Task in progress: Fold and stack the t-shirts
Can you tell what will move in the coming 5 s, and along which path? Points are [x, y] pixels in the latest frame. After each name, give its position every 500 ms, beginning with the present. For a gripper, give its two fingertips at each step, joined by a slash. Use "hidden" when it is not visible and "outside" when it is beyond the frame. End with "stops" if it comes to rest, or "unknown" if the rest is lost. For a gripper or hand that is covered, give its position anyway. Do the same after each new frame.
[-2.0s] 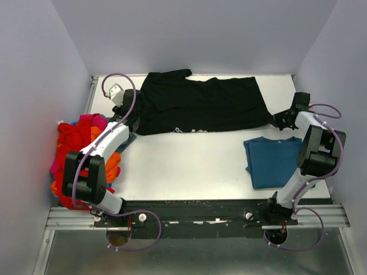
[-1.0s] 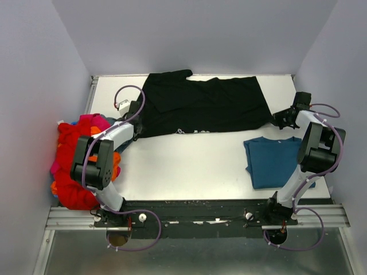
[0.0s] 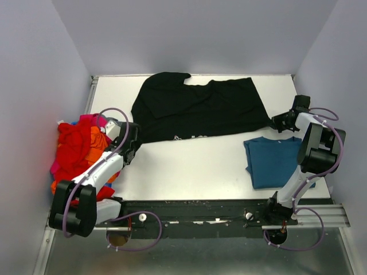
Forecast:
black t-shirt with floral print: [196, 109] [196, 109] [196, 109] [196, 109] [196, 109] [196, 109] [196, 109] [196, 109] [196, 109] [195, 102] [194, 91]
robot's left gripper: [132, 147]/[138, 140] [134, 147]/[139, 140] [131, 143]/[132, 141] [130, 134]/[130, 134] [131, 137]/[131, 137] [131, 147]/[137, 137] [133, 138]/[133, 138] [134, 137]/[134, 137] [133, 140]/[135, 135] [130, 131]/[130, 131] [111, 70]/[111, 70]
robot's right gripper: [268, 125]/[268, 125] [267, 124]/[267, 124] [267, 124]/[267, 124] [268, 122]/[268, 122] [267, 123]/[267, 123] [267, 124]/[267, 124] [267, 124]/[267, 124] [267, 124]/[267, 124] [267, 124]/[267, 124] [266, 123]/[266, 123] [284, 82]/[284, 82]

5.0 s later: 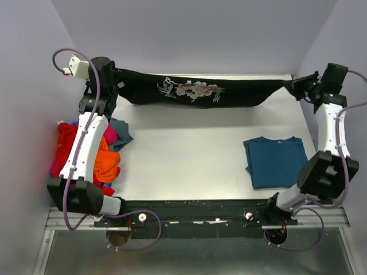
black t-shirt with floral print: [194, 91] [197, 93] [196, 81] [195, 54] [194, 104] [194, 114] [196, 119] stops
robot's left gripper: [111, 70]/[111, 70] [90, 45]/[90, 45] [117, 38]/[117, 38] [122, 46]/[122, 46] [127, 106]/[127, 106] [127, 136]/[127, 136] [128, 148]/[128, 147] [121, 147]/[130, 136] [128, 109]/[140, 100] [139, 81]/[150, 74] [147, 81]/[153, 73]
robot's right gripper: [283, 83]/[283, 83] [308, 52]/[308, 52] [291, 46]/[291, 46] [286, 50]/[286, 50] [268, 111]/[268, 111] [270, 135]/[270, 135] [275, 144]/[275, 144] [282, 129]/[285, 137] [264, 102]/[269, 107] [262, 87]/[268, 93] [258, 88]/[264, 95]

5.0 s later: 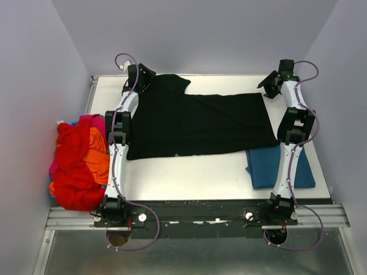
robot's left gripper: [147, 81]/[153, 73] [149, 80]/[154, 72] [149, 80]/[154, 72] [151, 79]/[153, 76] [153, 79]/[153, 79] [150, 79]/[156, 73] [150, 76]/[155, 70] [151, 79]/[156, 73] [152, 79]/[156, 73] stops
robot's right gripper: [258, 88]/[263, 95] [257, 92]/[259, 94] [257, 96]/[257, 96] [258, 95]/[258, 95] [261, 94]/[261, 94] [261, 87]/[267, 96] [258, 87]/[263, 96] [257, 91]/[257, 92] [256, 95]/[256, 95] stops

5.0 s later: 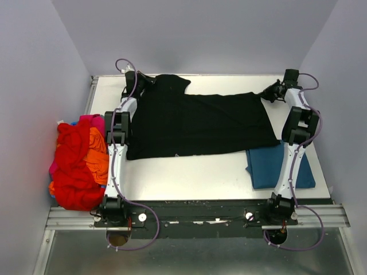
black t-shirt with floral print: [196, 121] [196, 121] [197, 122] [199, 124] [200, 126] [200, 129] [200, 133] stops
robot's left gripper: [154, 79]/[154, 79] [154, 74]/[154, 74] [152, 78]/[152, 78] [148, 78]/[148, 78] [144, 89]/[144, 89] [141, 101]/[141, 101] [135, 114]/[135, 114] [135, 132]/[135, 132] [136, 137]/[136, 137] [132, 151]/[144, 142] [131, 129]/[140, 122]
robot's right gripper: [258, 95]/[258, 95] [260, 94]/[260, 94] [262, 95]/[262, 95] [264, 98]/[264, 98] [267, 99]/[267, 99] [269, 106]/[269, 106] [272, 113]/[272, 113] [271, 122]/[271, 122] [271, 123]/[271, 123] [261, 108]/[268, 118] [202, 110]/[209, 114]

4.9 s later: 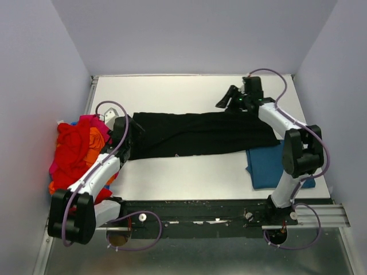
robot's left gripper: [129, 134]/[139, 126] [138, 118]/[140, 116] [139, 118]/[141, 116] [138, 120]/[140, 118] [137, 120]/[140, 118] [137, 120]/[140, 118] [138, 115]/[142, 112] [141, 127]/[145, 124] [143, 124]/[144, 123] [147, 147]/[147, 147] [144, 146]/[144, 146]
robot's right gripper: [216, 106]/[224, 111] [175, 115]/[182, 116] [166, 117]/[171, 118] [164, 124]/[165, 125] [172, 131]/[172, 131] [181, 150]/[188, 151] [168, 134]/[175, 135] [161, 139]/[167, 140] [169, 139]/[169, 139] [176, 147]/[176, 147] [185, 145]/[185, 145]

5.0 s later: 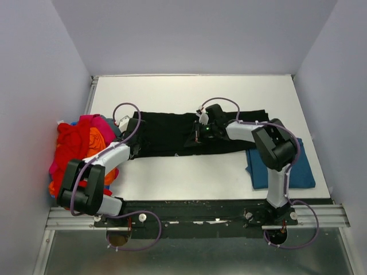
black t-shirt with floral print: [200, 134] [198, 133] [192, 133] [186, 132] [182, 131] [183, 130] [182, 131] [180, 142] [183, 143] stops
robot's left gripper: [144, 146]/[144, 146] [142, 134]/[142, 134] [146, 127]/[146, 127] [152, 104]/[152, 104] [156, 93]/[156, 93] [160, 89]/[160, 89] [162, 88]/[162, 88] [175, 89]/[175, 89] [190, 89]/[190, 89] [188, 78]/[188, 78] [170, 100]/[170, 100]
robot's right gripper: [185, 145]/[185, 145] [216, 139]/[216, 139] [230, 149]/[230, 149] [210, 144]/[210, 144] [182, 146]/[182, 146] [224, 148]/[224, 148] [220, 157]/[220, 157] [185, 174]/[185, 174] [218, 133]/[218, 133] [205, 104]/[205, 104] [200, 111]/[200, 111]

